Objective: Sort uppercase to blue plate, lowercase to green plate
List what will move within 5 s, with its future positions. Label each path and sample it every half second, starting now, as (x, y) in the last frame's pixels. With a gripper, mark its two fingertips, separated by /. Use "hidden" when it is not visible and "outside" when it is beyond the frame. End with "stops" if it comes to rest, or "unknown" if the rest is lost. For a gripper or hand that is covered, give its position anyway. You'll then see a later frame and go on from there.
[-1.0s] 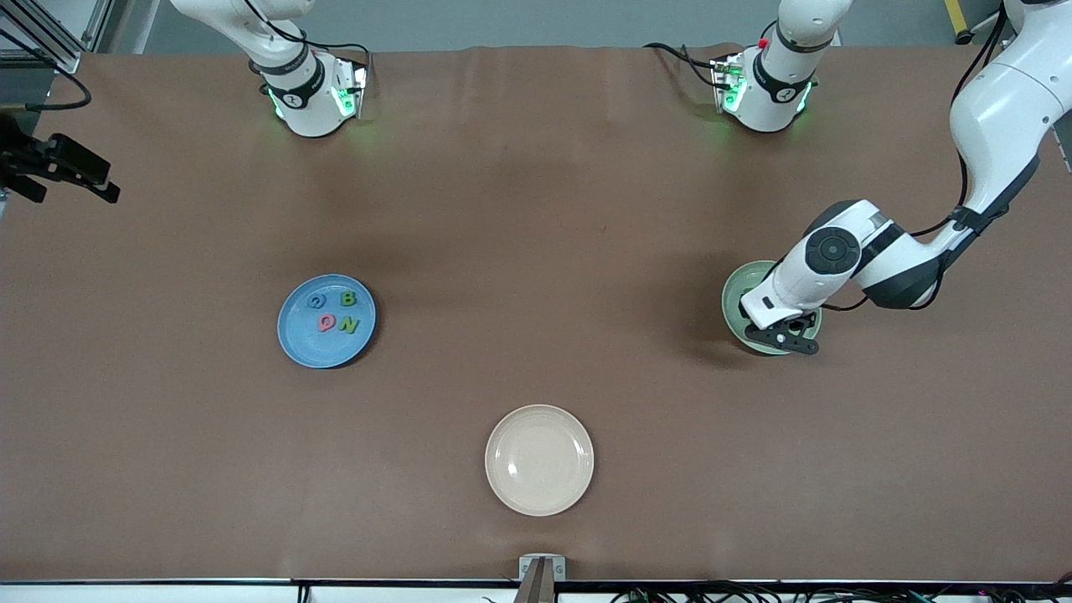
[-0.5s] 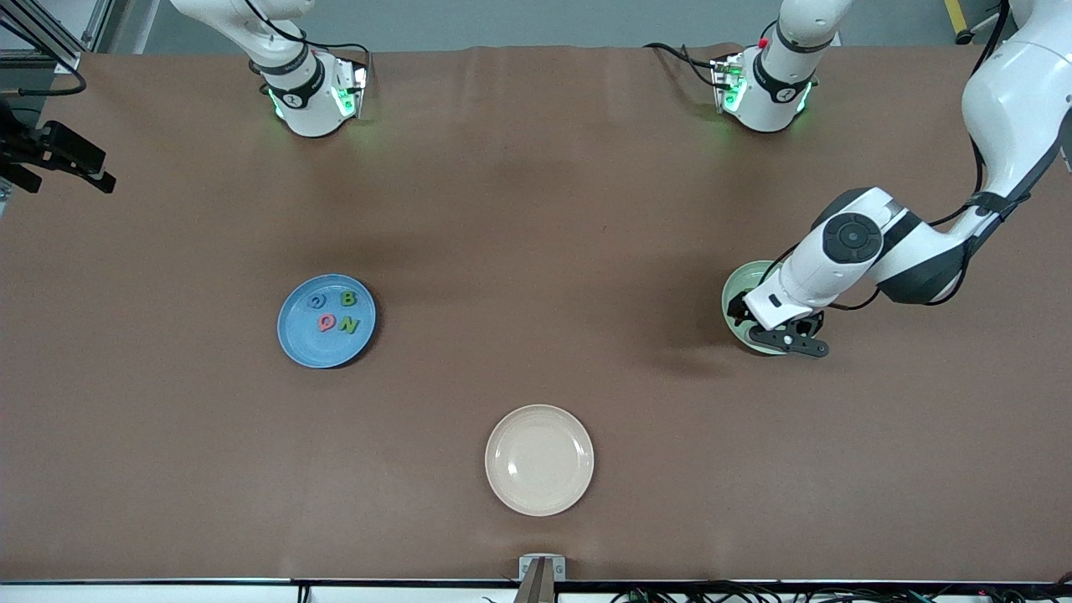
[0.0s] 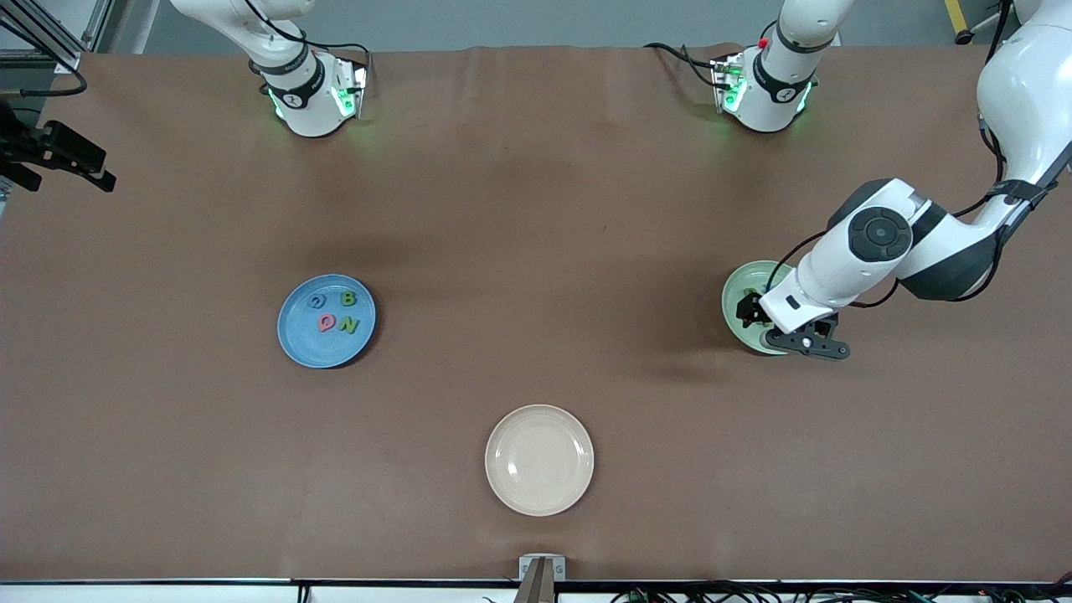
robot's left gripper: (747, 324)/(795, 333) (753, 334)/(802, 341) (741, 322)/(790, 332) (776, 308)/(828, 323) (844, 285)/(905, 297) (867, 275)/(932, 280) (920, 251)/(991, 252) (935, 232)/(1008, 234) (934, 230)/(1008, 232) (933, 227)/(1007, 229) (941, 225)/(1015, 227)

